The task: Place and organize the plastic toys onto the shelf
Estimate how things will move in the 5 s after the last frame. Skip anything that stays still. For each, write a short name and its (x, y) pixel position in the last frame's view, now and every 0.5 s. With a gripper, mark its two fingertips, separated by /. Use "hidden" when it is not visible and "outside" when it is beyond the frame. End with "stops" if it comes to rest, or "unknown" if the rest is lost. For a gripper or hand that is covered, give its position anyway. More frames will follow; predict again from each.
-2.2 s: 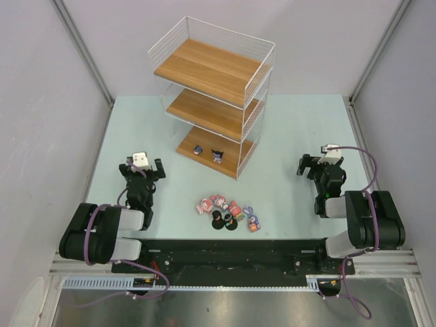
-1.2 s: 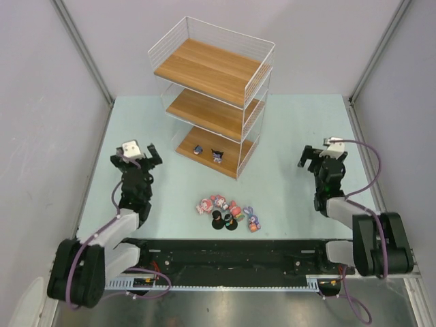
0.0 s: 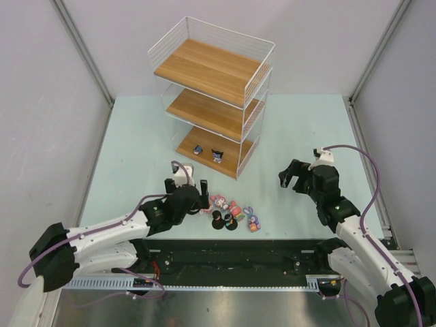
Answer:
robot's left gripper: (184, 192)/(207, 193) (189, 196)/(211, 198) (199, 196)/(216, 200) (201, 200)/(214, 204) (206, 198)/(219, 202) (215, 195)/(228, 200) (213, 192)/(230, 198) (214, 194)/(231, 199) (216, 195)/(231, 200) (219, 187)/(228, 189) (214, 192)/(229, 197)
robot's right gripper: (280, 174)/(301, 177) (281, 176)/(303, 180) (280, 177)/(301, 180) (276, 180)/(296, 182) (255, 195)/(268, 190) (248, 194)/(257, 190) (248, 194)/(259, 189) (247, 195)/(261, 190) (248, 195)/(262, 190) stops

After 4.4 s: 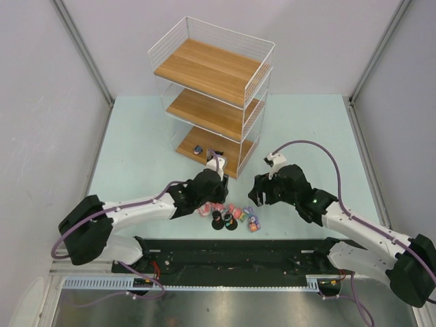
pink and blue bunny toy: (218, 204) hidden hidden hidden hidden (221, 206) (226, 200) (230, 200) hidden hidden hidden
robot's left gripper: (219, 189)/(227, 191) (215, 191)/(229, 196) (216, 194)/(230, 199) (213, 200)/(227, 205) (218, 203)/(226, 206) (216, 196)/(224, 199) (223, 187)/(231, 190) (228, 186)/(236, 188) (231, 186)/(239, 188) (232, 185)/(240, 187) (221, 180)/(239, 183)
robot's right gripper: (249, 195)/(262, 189) (250, 193)/(264, 187) (249, 195)/(263, 189) (249, 196)/(263, 190) (248, 196)/(263, 190) (248, 196)/(263, 190) (238, 199)/(251, 190) (230, 202)/(243, 193) (228, 202)/(239, 195) (230, 201)/(236, 197) (234, 200)/(240, 195)

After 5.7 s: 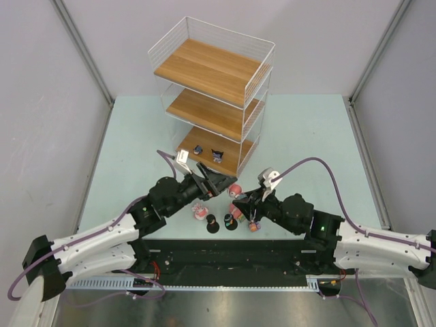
pink and blue bunny toy: (236, 192) (239, 190) (239, 189) (239, 188) (238, 189) (232, 185) (205, 153) (212, 133) (218, 117) (223, 117) (224, 118)
robot's left gripper: (225, 182)/(236, 177) (231, 186)/(239, 180) (236, 188)/(240, 184) (237, 189)/(241, 185) (238, 189)/(241, 186) (231, 188)/(235, 186) (197, 148)/(208, 151) (212, 131)/(222, 137) (214, 113)/(225, 119) (219, 112)/(230, 117) (219, 114)/(230, 119)
robot's right gripper: (234, 200)/(240, 194) (235, 198)/(242, 192) (237, 197)/(244, 191) (237, 198)/(244, 191) (236, 198)/(243, 191) (239, 204)/(258, 184) (260, 201)/(279, 183) stops

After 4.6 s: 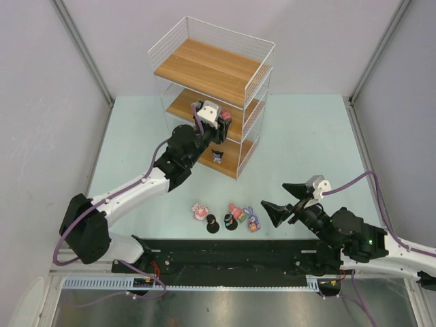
robot's left gripper: (219, 113)/(230, 118) (219, 114)/(230, 119) (218, 114)/(229, 119) (218, 115)/(229, 119) (216, 114)/(231, 121) (210, 113)/(229, 121) (190, 136)/(213, 144) (184, 177)/(204, 181) (188, 181)/(207, 185) stops
robot's right gripper: (262, 201)/(282, 184) (262, 201)/(283, 184) (262, 201)/(283, 184) (262, 201)/(282, 185) (261, 202)/(281, 185) (261, 202)/(281, 185) (257, 199)/(279, 186) (247, 207)/(266, 200) (243, 212)/(249, 208) (238, 218)/(246, 211) (237, 222)/(245, 214)

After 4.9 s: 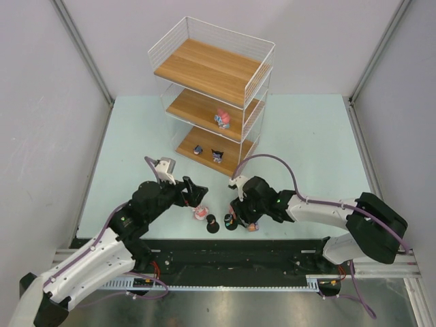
pink and green bunny toy: (237, 213) (236, 212) (233, 205) (230, 198) (228, 197) (228, 196) (228, 196) (228, 197) (228, 198) (228, 198) (219, 191)
robot's left gripper: (188, 184)/(207, 188) (188, 185)/(207, 189) (197, 179)/(212, 186) (212, 180)/(218, 195) (222, 188)/(222, 206) (229, 192)/(226, 209) (229, 195)/(226, 208) (229, 194)/(226, 207) (229, 193)/(226, 204) (228, 193)/(226, 202) (221, 187)/(221, 195)
robot's right gripper: (237, 221)/(245, 214) (240, 218)/(241, 217) (240, 205)/(244, 202) (232, 209)/(234, 205) (231, 208)/(231, 203) (231, 208)/(231, 203) (231, 208)/(231, 203) (230, 209)/(230, 204) (229, 210)/(230, 205) (229, 210)/(229, 206) (235, 212)/(237, 194)

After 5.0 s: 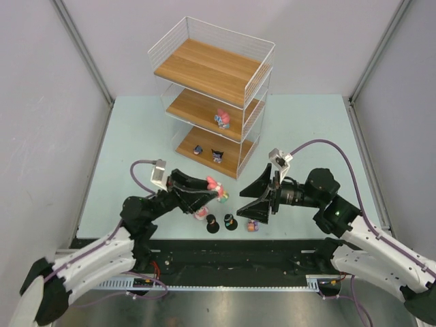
pink and green bunny toy: (217, 189) (184, 141) (191, 122) (198, 112) (200, 110) (201, 110) stops
robot's left gripper: (216, 183)/(217, 190) (180, 137)/(190, 141) (188, 115)/(198, 119) (195, 108)/(204, 112) (197, 107)/(207, 111) (197, 106)/(206, 110) (197, 107)/(207, 111) stops
robot's right gripper: (237, 211)/(240, 193) (242, 211)/(247, 194) (246, 204)/(255, 188) (257, 185)/(273, 175) (263, 181)/(279, 173) (265, 181)/(282, 173) stops

